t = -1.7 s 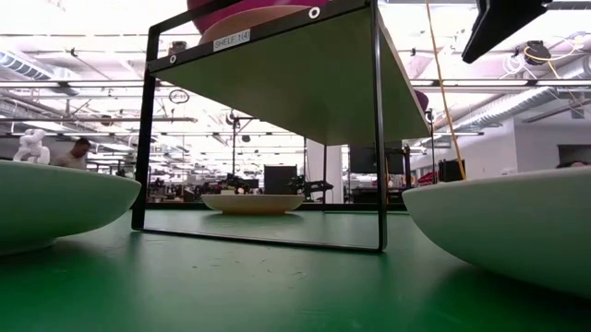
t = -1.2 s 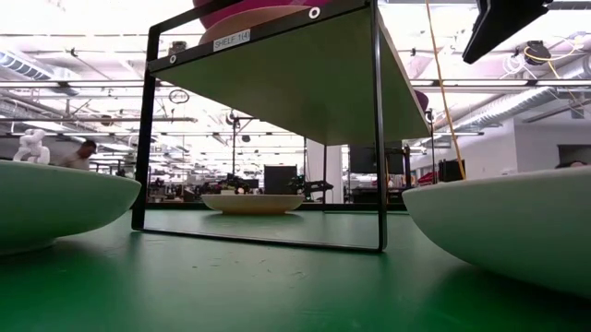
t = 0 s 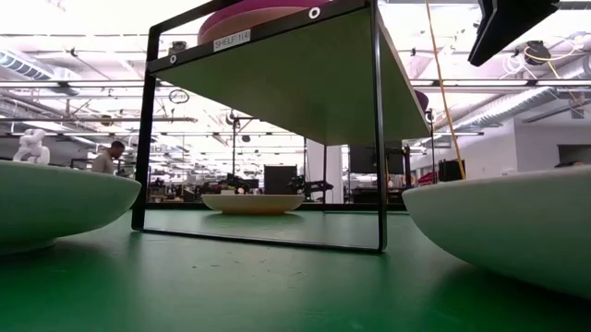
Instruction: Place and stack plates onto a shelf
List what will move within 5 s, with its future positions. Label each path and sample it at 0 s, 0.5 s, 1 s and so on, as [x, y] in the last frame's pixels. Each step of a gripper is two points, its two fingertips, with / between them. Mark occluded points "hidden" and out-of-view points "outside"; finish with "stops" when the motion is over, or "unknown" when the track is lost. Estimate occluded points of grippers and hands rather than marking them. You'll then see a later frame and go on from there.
robot's left gripper: outside outside outside [201, 19]/[197, 16] [196, 25]/[192, 22] [197, 25]/[192, 22] [197, 24]/[193, 21] [201, 20]/[196, 17] [202, 18]/[198, 15] [203, 16]/[199, 13] [206, 13]/[202, 10]
robot's right gripper: [474, 61]/[470, 59] [475, 82]/[472, 77] [479, 138]/[476, 127] [479, 154]/[475, 147] [482, 136]/[480, 132] [462, 146]/[464, 144] [467, 159]/[468, 156] [452, 166]/[454, 163] [457, 169]/[461, 165] [455, 153]/[469, 152] [469, 176]/[483, 173]

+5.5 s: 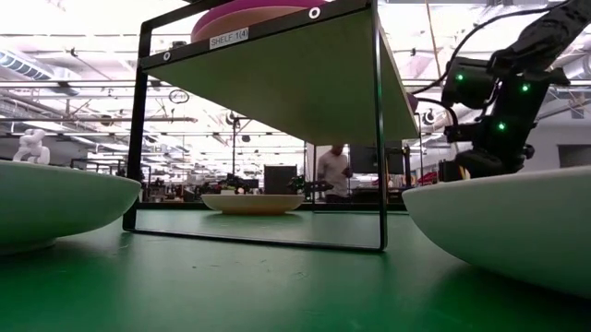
grey plate: hidden hidden hidden [460, 171] [452, 149] [439, 113] [420, 78] [383, 55] [375, 60] [372, 68] [376, 75]
robot's right gripper: [469, 187]/[478, 182] [476, 195]/[480, 192] [470, 186]/[471, 186] [456, 168]/[456, 168] [447, 143]/[447, 143] [433, 100]/[433, 100] [415, 60]/[415, 60] [372, 19]/[372, 19] [358, 28]/[358, 28] [371, 42]/[371, 42] [373, 53]/[373, 53]

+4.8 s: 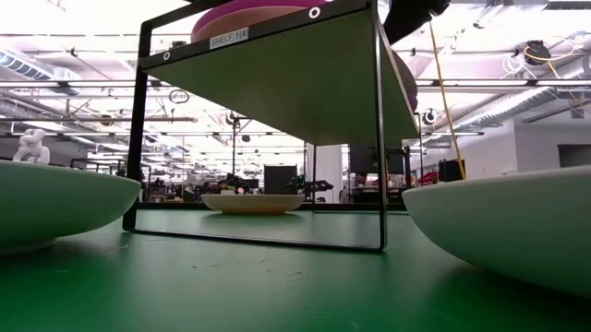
grey plate: [375, 74] [378, 77] [381, 87] [380, 93] [379, 93] [377, 94] stops
robot's left gripper: [212, 3]/outside [213, 3]/outside [213, 2]/outside [211, 5]/outside [212, 3]/outside [212, 4]/outside [212, 4]/outside [209, 8]/[207, 2] [203, 45]/[200, 44] [197, 91]/[194, 94] [189, 110]/[187, 115]
robot's right gripper: [374, 51]/[374, 51] [373, 53]/[373, 53] [370, 48]/[370, 48] [422, 55]/[422, 55] [438, 99]/[438, 97] [423, 98]/[423, 96] [415, 94]/[415, 93] [426, 67]/[426, 68] [443, 63]/[441, 65] [452, 59]/[450, 62] [453, 59]/[451, 61]

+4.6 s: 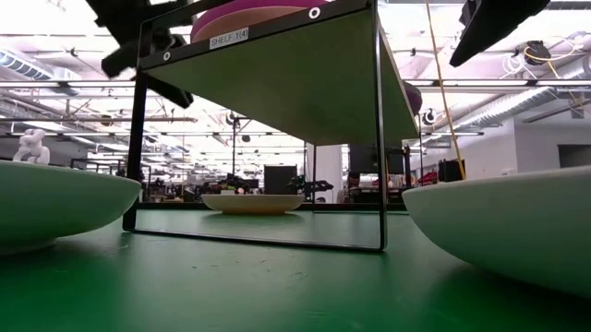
beige plate: [253, 203] [253, 203] [253, 203] [253, 203] [253, 203] [253, 203] [252, 203] [244, 202] [238, 192] [230, 141] [221, 76]
robot's left gripper: [192, 100]/[189, 104] [190, 111]/[190, 116] [193, 140]/[195, 145] [194, 149]/[201, 149] [197, 172]/[206, 169] [199, 188]/[208, 186] [202, 196]/[211, 193] [199, 200]/[203, 199] [204, 194]/[204, 194] [198, 137]/[199, 137] [185, 78]/[185, 78]

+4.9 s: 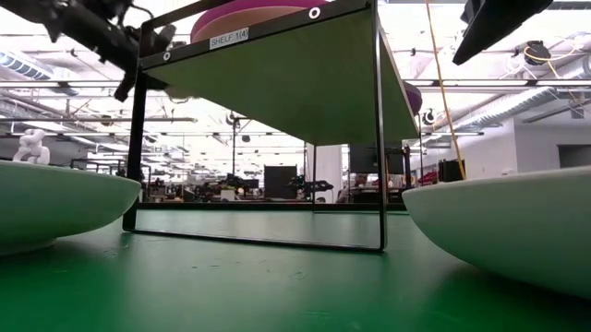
beige plate: [220, 82] [224, 52] [229, 23] hidden hidden hidden hidden hidden hidden hidden hidden
robot's left gripper: [184, 89]/[185, 89] [195, 53]/[195, 53] [201, 19]/[201, 19] [236, 30]/[236, 29] [255, 54]/[256, 53] [254, 54]/[255, 51] [254, 53]/[255, 50] [254, 51]/[259, 37] [240, 10]/outside stops
robot's right gripper: [456, 56]/[454, 59] [455, 55]/[452, 57] [452, 51]/[448, 53] [452, 51]/[449, 54] [456, 55]/[452, 57] [456, 55]/[452, 57] [456, 55]/[453, 57] [460, 50]/[457, 54] [577, 40]/[565, 50] outside outside

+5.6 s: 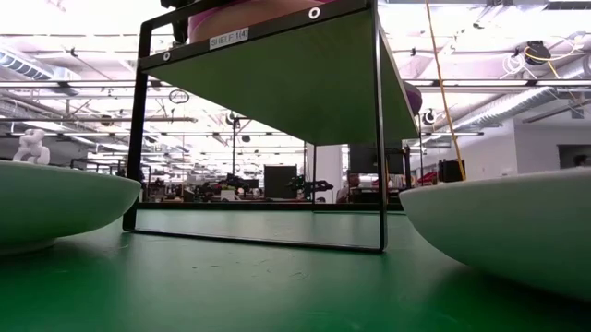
purple plate: hidden hidden hidden [554, 92] [502, 42] [425, 31] [375, 47] [364, 69] [366, 77] [369, 81] [371, 82]
robot's right gripper: outside outside outside outside [539, 27]/[539, 27] [452, 22]/[452, 22] [384, 40]/[384, 40] [380, 67]/[380, 67] [380, 69]/[380, 69] [384, 67]/[378, 67] [400, 29]/[394, 31]

